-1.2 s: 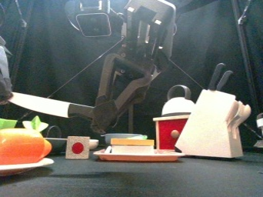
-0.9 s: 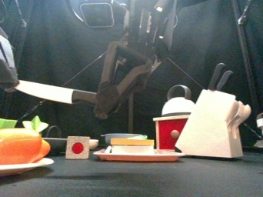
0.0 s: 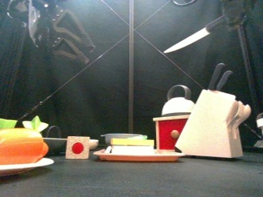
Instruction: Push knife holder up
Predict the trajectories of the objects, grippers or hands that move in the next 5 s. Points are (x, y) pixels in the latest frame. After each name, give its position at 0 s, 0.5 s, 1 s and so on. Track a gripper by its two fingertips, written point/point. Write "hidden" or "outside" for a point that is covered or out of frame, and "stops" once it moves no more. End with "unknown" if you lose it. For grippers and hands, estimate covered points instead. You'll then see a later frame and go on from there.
white knife with black handle: (201, 33) (260, 53) (261, 78) (261, 83) (261, 88) (255, 83) (249, 68) (250, 70) (255, 77) (254, 81) (249, 84)
wooden knife block: (211, 125) (211, 125) (211, 125) (211, 125) (211, 125) (205, 126) (204, 126) stops
left gripper: (88, 63)/(94, 50) (114, 78)/(126, 69) (138, 100)/(154, 96) (144, 107)/(161, 103) (147, 109)/(164, 104) (147, 110)/(165, 105) (148, 111)/(166, 107) (149, 112)/(166, 108) (151, 115)/(168, 111) (152, 117)/(169, 114) (154, 118)/(171, 114)
right gripper: (231, 29)/(234, 27) (261, 44)/(261, 43) (261, 68)/(261, 67) (261, 73)/(261, 71) (261, 76)/(261, 74) (261, 73)/(261, 72) (261, 56)/(261, 55) (261, 57)/(261, 57) (261, 64)/(261, 64) (261, 69)/(261, 68) (261, 73)/(261, 73)

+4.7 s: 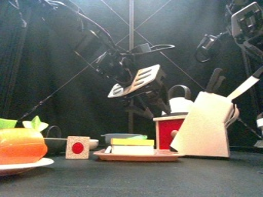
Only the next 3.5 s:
white knife with black handle: (252, 81) (247, 86) (243, 91) (235, 96) (231, 98) stops
wooden knife block: (203, 126) (203, 127) (202, 127) (195, 127) (191, 127) stops
left gripper: (152, 118)/(169, 114) (155, 117)/(173, 114) (158, 117)/(176, 114) stops
right gripper: (261, 70)/(261, 70) (261, 76)/(261, 75) (261, 81)/(261, 80) (255, 88)/(258, 87) (236, 93)/(255, 92) (227, 95)/(256, 94) (251, 78)/(261, 76) (260, 82)/(261, 80)

